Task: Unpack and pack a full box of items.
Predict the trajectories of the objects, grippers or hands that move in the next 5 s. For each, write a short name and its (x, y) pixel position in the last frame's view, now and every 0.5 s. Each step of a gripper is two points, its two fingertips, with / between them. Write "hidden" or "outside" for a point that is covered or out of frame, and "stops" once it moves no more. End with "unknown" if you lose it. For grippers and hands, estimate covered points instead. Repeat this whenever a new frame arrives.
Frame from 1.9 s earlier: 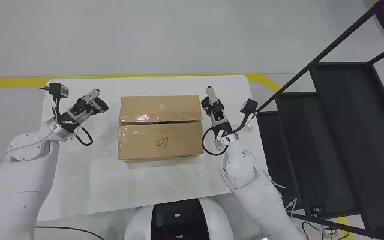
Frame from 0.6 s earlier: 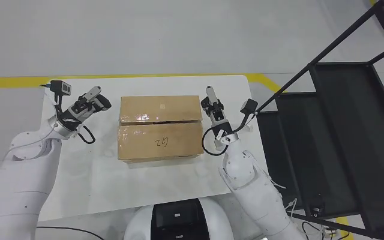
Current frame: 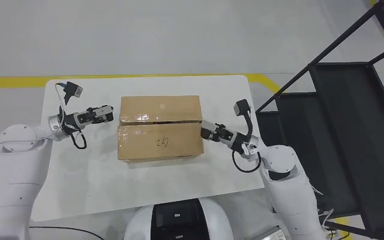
robot's left gripper: (115, 111)/(111, 109) (116, 112)/(111, 110) (118, 113)/(112, 109) (124, 114)/(120, 109) (126, 108)/(116, 102) (127, 105)/(111, 97) (127, 96)/(104, 84) (129, 78)/(110, 65) (132, 69)/(126, 53) (128, 79)/(137, 68) (126, 86)/(142, 81)
robot's right gripper: (201, 122)/(202, 129) (201, 136)/(206, 139) (204, 137)/(210, 139) (202, 127)/(209, 130) (201, 126)/(206, 131) (196, 127)/(200, 131) (203, 147)/(198, 146) (191, 176)/(189, 168) (181, 204)/(185, 192) (172, 201)/(183, 189) (168, 193)/(183, 183)

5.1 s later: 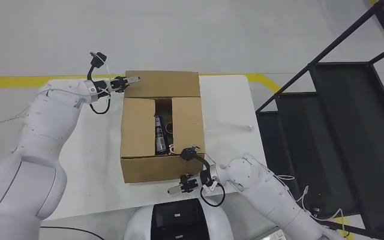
robot's left gripper: (125, 85)/(139, 79) (106, 74)/(109, 66) (110, 101)/(103, 95) (112, 119)/(97, 116) (110, 114)/(95, 107) (98, 108)/(77, 101) (77, 96)/(38, 95) (84, 90)/(55, 83) (94, 100)/(85, 87) (111, 117)/(110, 103) (113, 113)/(111, 100)
robot's right gripper: (168, 192)/(183, 182) (167, 169)/(183, 167) (141, 141)/(167, 146) (138, 137)/(164, 142) (138, 137)/(162, 145) (121, 132)/(141, 143) (85, 138)/(109, 143) (75, 146)/(103, 149) (91, 155)/(115, 154) (140, 137)/(151, 141) (149, 138)/(159, 143)

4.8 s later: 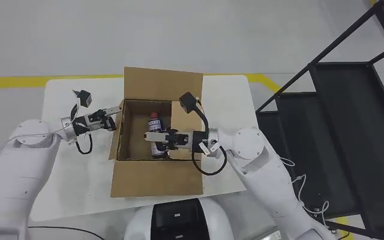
robot's left gripper: (118, 122)/(119, 108) (121, 103)/(114, 96) (163, 113)/(170, 111) (168, 114)/(176, 111) (172, 116)/(185, 110) (195, 111)/(199, 107) (212, 117)/(216, 113) (173, 92)/(166, 87) (122, 99)/(108, 99) (101, 114)/(85, 109) (102, 119)/(84, 117)
robot's right gripper: (146, 136)/(157, 141) (158, 135)/(169, 140) (193, 132)/(195, 142) (196, 131)/(197, 143) (190, 144)/(195, 153) (183, 156)/(188, 161) (196, 149)/(202, 154) (212, 132)/(220, 146) (205, 134)/(218, 150) (186, 129)/(204, 139) (153, 129)/(185, 132)

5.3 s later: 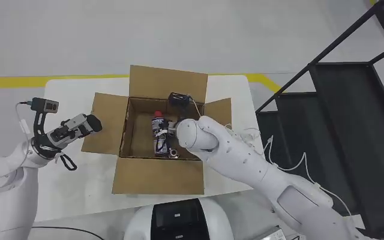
robot's right gripper: (153, 123)/(185, 128) (143, 133)/(175, 133) (143, 133)/(174, 131) (132, 128)/(167, 126) (133, 129)/(168, 127) (133, 129)/(168, 127) (133, 129)/(168, 127) (133, 129)/(168, 127) (133, 135)/(166, 132) (133, 134)/(166, 133) (138, 137)/(170, 136)

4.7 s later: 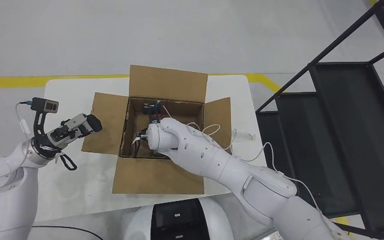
blue spray can with red cap: (157, 136) (157, 136) (156, 136) (152, 134) (156, 122) (176, 113) (188, 109) (188, 109) (236, 111) (274, 115) (273, 125)
robot's right gripper: (135, 135)/(167, 134) (139, 136)/(171, 135) (150, 136)/(165, 134) (143, 133)/(160, 131) (142, 121)/(160, 121) (166, 112)/(182, 115) (180, 106)/(192, 110) (180, 106)/(193, 110) (243, 88)/(246, 98) (271, 110)/(272, 120) (271, 117)/(272, 126)

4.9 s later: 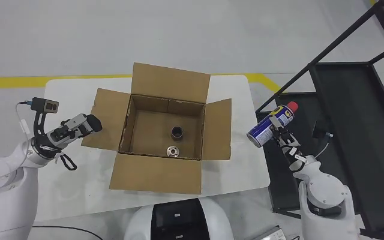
blue spray can with red cap: (272, 125) (276, 127) (280, 132) (276, 136) (275, 136) (271, 140) (266, 142) (262, 143) (260, 143) stops
robot's right gripper: (271, 117)/(272, 126) (272, 116)/(274, 125) (276, 128)/(280, 133) (270, 134)/(280, 134) (268, 134)/(279, 134) (257, 141)/(269, 138) (259, 140)/(273, 139) (255, 143)/(270, 142) (252, 142)/(267, 141) (249, 142)/(264, 142) (246, 147)/(274, 147)

